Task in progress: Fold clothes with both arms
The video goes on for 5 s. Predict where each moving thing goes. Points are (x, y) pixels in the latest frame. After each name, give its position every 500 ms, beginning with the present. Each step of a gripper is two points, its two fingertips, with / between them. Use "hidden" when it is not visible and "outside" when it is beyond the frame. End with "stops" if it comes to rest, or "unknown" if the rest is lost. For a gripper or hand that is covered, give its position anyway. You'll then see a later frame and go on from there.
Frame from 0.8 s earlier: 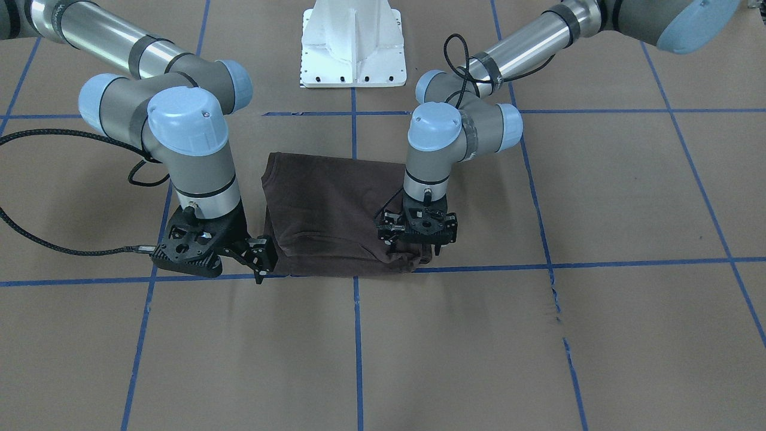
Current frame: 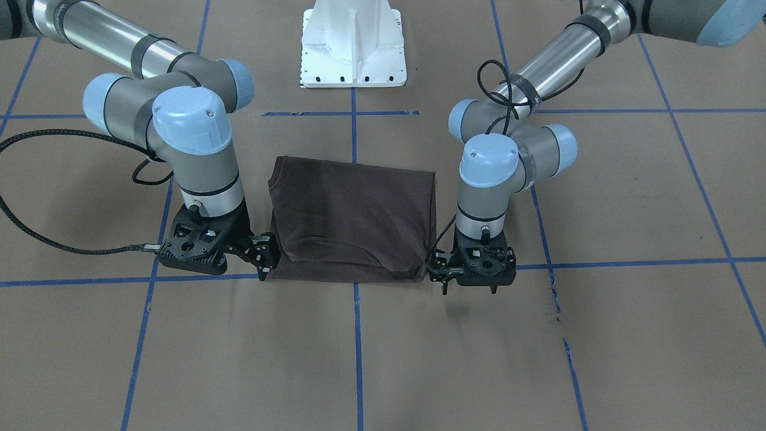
robot's left gripper: (490, 290)/(446, 290) (508, 253)/(461, 248) (602, 196)/(550, 186) (732, 165)/(674, 152) outside/(736, 143) outside outside stops
robot's right gripper: (262, 276)/(212, 268) (228, 261)/(176, 259) (62, 234)/outside outside outside outside stops

